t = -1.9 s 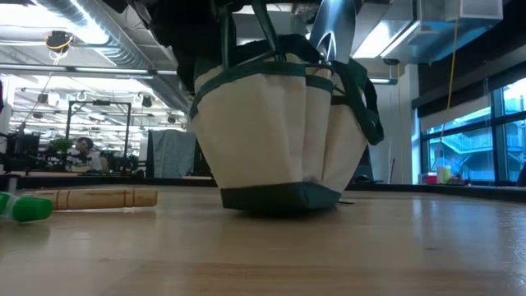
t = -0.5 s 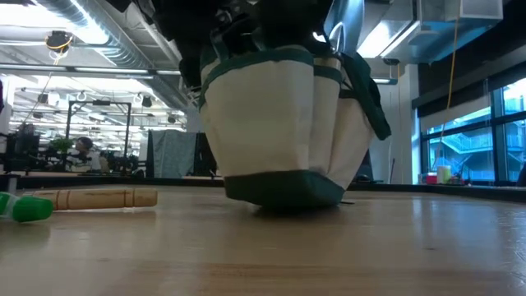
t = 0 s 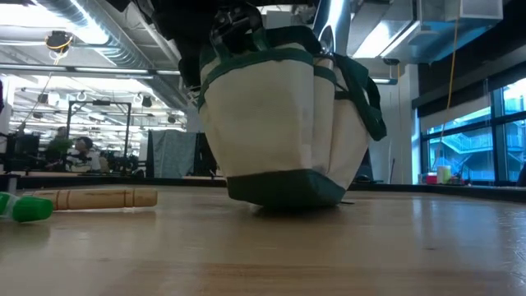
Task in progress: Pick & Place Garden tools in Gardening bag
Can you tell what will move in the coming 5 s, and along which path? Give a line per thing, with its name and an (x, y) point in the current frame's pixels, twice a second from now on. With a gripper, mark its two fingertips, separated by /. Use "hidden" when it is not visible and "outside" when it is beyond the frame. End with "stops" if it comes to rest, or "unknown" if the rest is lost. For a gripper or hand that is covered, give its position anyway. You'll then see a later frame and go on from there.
beige and green canvas gardening bag: (288, 118) (286, 119) (285, 122) (284, 123) (284, 123) (284, 123) (283, 126) stops
green-handled pruning shears: (240, 45) (239, 49) (247, 54) (247, 58) (240, 61) (233, 64) (229, 69) (225, 74) (225, 74) (229, 74) (231, 74)
shiny metal trowel: (326, 61) (324, 62) (323, 67) (321, 69) (318, 68) (316, 67) (314, 70) (312, 72) (312, 72) (315, 72) (317, 72)
robot's left gripper: (241, 49)/(241, 49) (239, 50)/(239, 50) (240, 53)/(240, 52) (241, 57)/(241, 57) (241, 53)/(241, 52) (236, 60)/(236, 60) (237, 62)/(237, 61) (244, 50)/(243, 32) outside outside outside
robot's right gripper: outside outside/(216, 4) outside (228, 6)/(229, 7) outside outside outside outside outside (382, 43)/(382, 43) (380, 77)/(380, 77)

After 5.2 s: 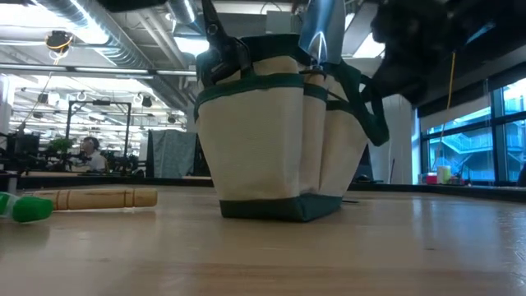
beige and green canvas gardening bag: (283, 128) (283, 128) (286, 128) (301, 128) (319, 122) stops
green-handled pruning shears: (231, 74) (231, 74) (228, 76) (225, 88) (227, 95) (219, 92) stops
shiny metal trowel: (317, 72) (317, 72) (318, 72) (289, 66) (270, 62) (258, 62) stops
robot's left gripper: outside (290, 62)/(290, 62) (242, 103)/(242, 103) (211, 124)/(212, 124) (204, 115)/(204, 115) (158, 21)/(159, 21) (191, 27)/(191, 27) (255, 45)/(256, 45) (256, 90)/(256, 89) (281, 135)/(274, 132) (288, 166)/(279, 165)
robot's right gripper: (362, 94)/(362, 94) (335, 107)/(335, 107) (331, 117)/(331, 117) (352, 101)/(352, 101) (364, 63)/(364, 63) (374, 5)/(374, 5) outside outside/(367, 16) (350, 30)/(353, 52) (347, 35)/(351, 56) (349, 41)/(353, 61)

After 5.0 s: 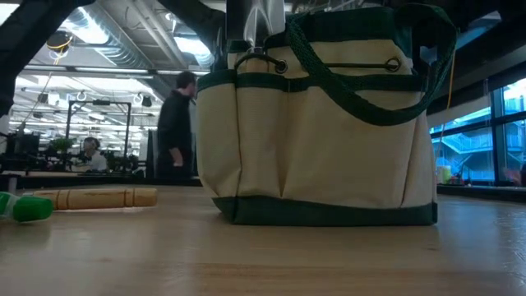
robot's left gripper: (288, 166)/(279, 165) (285, 183)/(278, 183) (280, 190)/(274, 191) (268, 196)/(267, 196) (269, 156)/(269, 155) (275, 101)/(276, 101) (274, 74)/(275, 73) (277, 63)/(278, 62) stops
robot's right gripper: (349, 41)/(353, 61) (349, 42)/(353, 62) (348, 43)/(353, 62) (348, 43)/(353, 62) (348, 43)/(353, 62) (345, 38)/(351, 59) (340, 24)/(345, 42) (337, 24)/(342, 42) (326, 26)/(335, 56) (312, 29)/(320, 59) (309, 32)/(315, 56)

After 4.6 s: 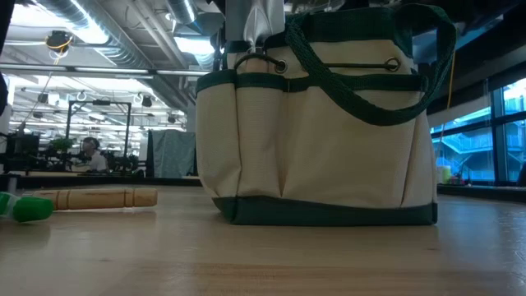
robot's left gripper: (278, 64)/(280, 63) (278, 65)/(280, 64) (281, 62)/(283, 62) (281, 62)/(283, 61) (276, 60)/(281, 57) outside outside outside outside outside outside
robot's right gripper: (312, 31)/(319, 60) (308, 31)/(313, 55) (302, 28)/(307, 52) (300, 33)/(303, 43) (298, 34)/(299, 38) outside outside outside outside outside outside

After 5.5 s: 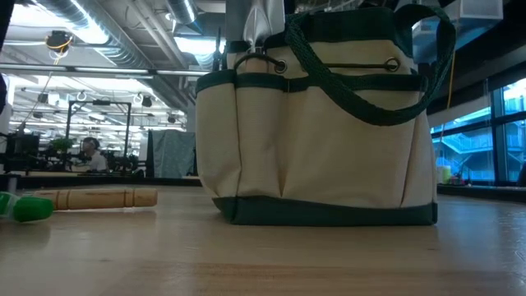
robot's right gripper: outside outside outside outside/(357, 12) outside/(369, 11) outside outside outside outside outside outside

